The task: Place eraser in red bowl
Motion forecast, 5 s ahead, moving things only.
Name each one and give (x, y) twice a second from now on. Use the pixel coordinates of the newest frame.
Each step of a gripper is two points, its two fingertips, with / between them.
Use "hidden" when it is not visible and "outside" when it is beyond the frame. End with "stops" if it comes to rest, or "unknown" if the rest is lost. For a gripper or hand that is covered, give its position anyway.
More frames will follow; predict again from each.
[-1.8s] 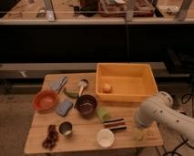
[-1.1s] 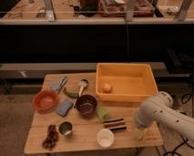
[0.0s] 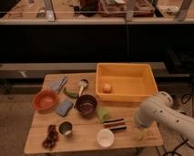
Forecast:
robot's right gripper: (133, 136)/(133, 113) (133, 136)/(133, 113) (133, 136)/(132, 113) (121, 132)/(117, 111) (116, 130)/(111, 110) (116, 131)/(110, 111) (117, 133)/(112, 113) (119, 134)/(114, 114) (119, 134)/(115, 115) (118, 132)/(114, 117) (117, 126)/(116, 122)

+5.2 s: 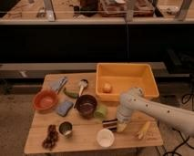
striped eraser: (114, 125) (116, 124) (122, 120) (123, 112) (108, 103) (83, 97) (80, 96) (78, 94) (70, 85) (57, 80) (48, 82)
robot's right gripper: (117, 125)/(116, 124) (119, 125)/(119, 124) (126, 120)/(126, 119) (132, 112)/(132, 110) (113, 101)/(113, 100) (89, 96)/(89, 95) (86, 96)/(86, 94) (86, 95)/(85, 94) (75, 84)/(75, 83) (64, 80)/(64, 79) (54, 82)/(54, 81)

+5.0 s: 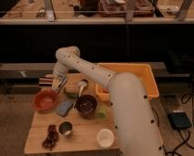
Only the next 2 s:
striped eraser: (48, 82) (45, 88) (45, 91) (47, 95) (49, 99)
robot's right gripper: (54, 82)/(54, 81) (51, 87)/(51, 86) (50, 92)/(50, 88) (51, 98)/(51, 85) (51, 99)/(51, 84)

